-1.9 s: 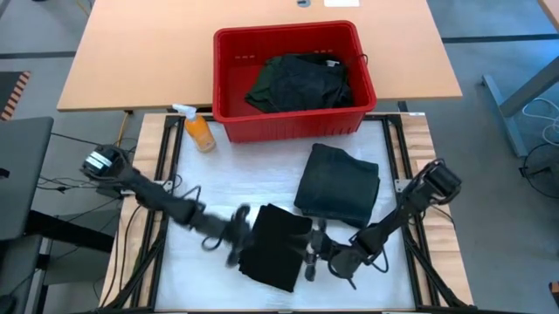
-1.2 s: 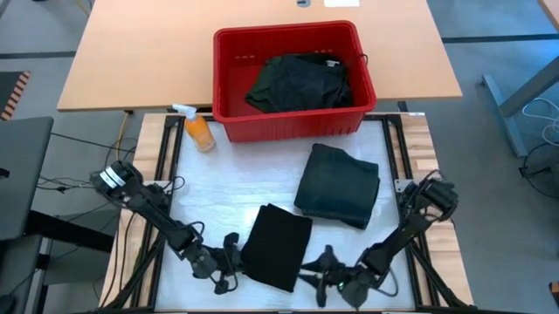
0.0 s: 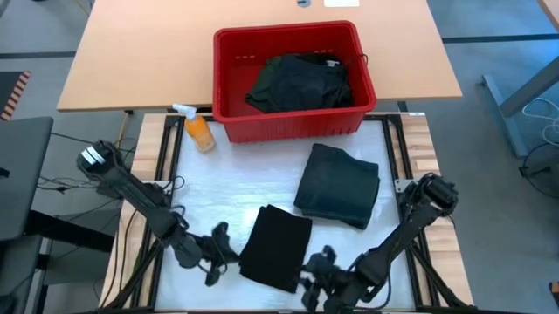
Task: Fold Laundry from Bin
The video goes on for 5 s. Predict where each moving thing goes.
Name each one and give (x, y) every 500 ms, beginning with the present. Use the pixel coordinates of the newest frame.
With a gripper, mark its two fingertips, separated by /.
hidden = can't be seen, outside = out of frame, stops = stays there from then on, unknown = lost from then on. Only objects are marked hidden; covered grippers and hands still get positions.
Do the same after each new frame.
folded black garment: (276, 249) (276, 249) (276, 249) (275, 249) (273, 249) (273, 248) (294, 220) (321, 193) (340, 182) (348, 186) (348, 184)
left gripper: (240, 258)/(239, 261) (244, 236)/(244, 243) (248, 235)/(247, 238) (254, 234)/(252, 238) (260, 235)/(258, 241) (267, 235)/(266, 239) (286, 212)/(285, 215) (310, 187)/(309, 190) (327, 172)/(326, 177) (334, 169)/(331, 175) (330, 159)/(327, 171)
right gripper: (298, 280)/(300, 268) (310, 272)/(311, 259) (304, 255)/(310, 249) (303, 249)/(306, 242) (293, 250)/(295, 244) (293, 249)/(294, 245) (313, 223)/(314, 220) (335, 201)/(336, 198) (351, 193)/(352, 190) (361, 194)/(362, 190) (367, 190)/(371, 179)

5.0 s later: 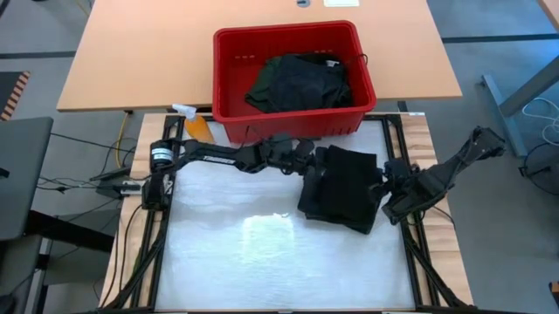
left gripper: (330, 159)/(327, 171) (344, 201)/(341, 210) (345, 198)/(343, 206) (347, 195)/(345, 202) (349, 177)/(347, 185) (349, 149)/(345, 161) (344, 142)/(339, 154) (330, 152)/(326, 166) (311, 183)/(309, 196) (309, 192)/(308, 203) (300, 180)/(301, 191)
right gripper: (367, 190)/(371, 179) (361, 184)/(364, 175) (360, 189)/(363, 181) (359, 193)/(362, 186) (356, 200)/(358, 192) (349, 208)/(350, 199) (344, 216)/(347, 207) (344, 224)/(348, 216) (351, 222)/(354, 214) (354, 212)/(358, 203) (345, 200)/(349, 191)

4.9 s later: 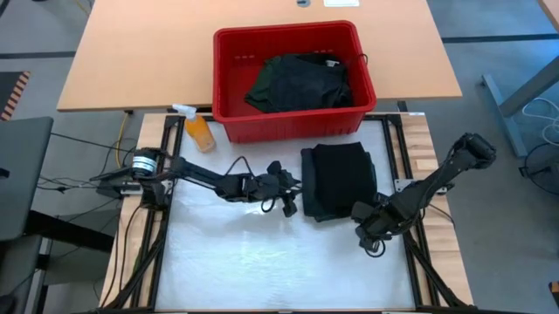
navy blue shorts: (308, 84) (308, 84) (308, 84) (308, 84) (306, 85) (304, 100) (312, 134) (319, 168) (335, 229) stops
left gripper: (304, 181)/(305, 191) (282, 180)/(285, 189) (275, 181)/(277, 191) (267, 183)/(269, 192) (263, 184)/(264, 193) (262, 184)/(264, 193) (261, 184)/(263, 194) (259, 184)/(263, 195) (259, 203)/(259, 213) (304, 243)/(302, 255) (325, 262)/(321, 271)
right gripper: (351, 212)/(356, 203) (320, 154)/(321, 142) (303, 128)/(305, 118) (286, 103)/(288, 94) (274, 87)/(275, 80) (285, 90)/(286, 87) (324, 104)/(325, 101) (363, 119)/(363, 115) (351, 210)/(350, 207) (364, 215)/(363, 212) (366, 216)/(365, 213)

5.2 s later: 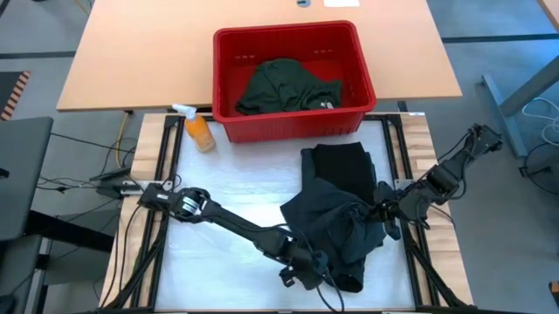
navy blue shorts: (336, 230) (336, 229) (317, 226) (298, 223) (282, 222) (283, 226) (284, 230) (284, 230) (284, 230) (282, 234) (279, 239)
left gripper: (333, 270)/(328, 277) (331, 271)/(329, 275) (296, 254)/(295, 257) (262, 236)/(261, 240) (234, 224)/(234, 227) (233, 231)/(233, 234) (232, 238)/(232, 242) (232, 238)/(232, 242) (232, 238)/(232, 242) (230, 240)/(230, 244) (228, 243)/(228, 247)
right gripper: (367, 216)/(366, 213) (366, 216)/(365, 213) (354, 228)/(354, 224) (342, 239)/(342, 235) (334, 248)/(334, 243) (340, 249)/(342, 242) (347, 250)/(350, 242) (306, 253)/(311, 243) (296, 251)/(299, 245) (296, 261)/(299, 256) (298, 273)/(299, 270)

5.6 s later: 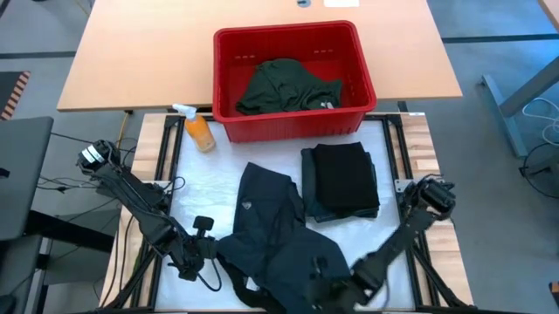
navy blue shorts: (276, 245) (259, 237) (251, 232) stops
left gripper: (225, 247)/(224, 250) (210, 231)/(209, 234) (204, 224)/(204, 228) (204, 223)/(205, 227) (200, 221)/(201, 226) (195, 223)/(195, 229) (194, 230)/(195, 237) (203, 245)/(203, 254) (211, 256)/(211, 266) (217, 259)/(215, 270) (223, 261)/(221, 270)
right gripper: (300, 289)/(300, 285) (281, 266)/(282, 262) (276, 258)/(277, 254) (275, 257)/(276, 253) (276, 258)/(276, 253) (276, 259)/(277, 253) (276, 259)/(277, 253) (276, 261)/(277, 254) (274, 265)/(274, 257) (269, 268)/(270, 259) (267, 265)/(268, 257)

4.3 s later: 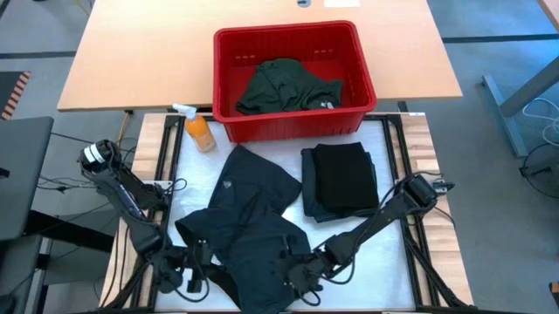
navy blue shorts: (249, 232) (249, 232) (249, 232) (250, 231) (246, 236) (240, 244) (236, 242) (230, 239) stops
left gripper: (215, 259)/(214, 270) (219, 260)/(218, 270) (229, 262)/(226, 270) (231, 260)/(229, 265) (229, 271)/(228, 275) (225, 290)/(224, 294) (220, 290)/(219, 293) (214, 279)/(214, 284) (213, 262)/(215, 270) (223, 264)/(221, 275) (227, 263)/(224, 274)
right gripper: (270, 270)/(271, 261) (267, 265)/(268, 257) (267, 265)/(268, 257) (267, 263)/(268, 255) (260, 255)/(261, 248) (250, 243)/(250, 237) (246, 232)/(246, 226) (239, 219)/(238, 212) (234, 221)/(232, 213) stops

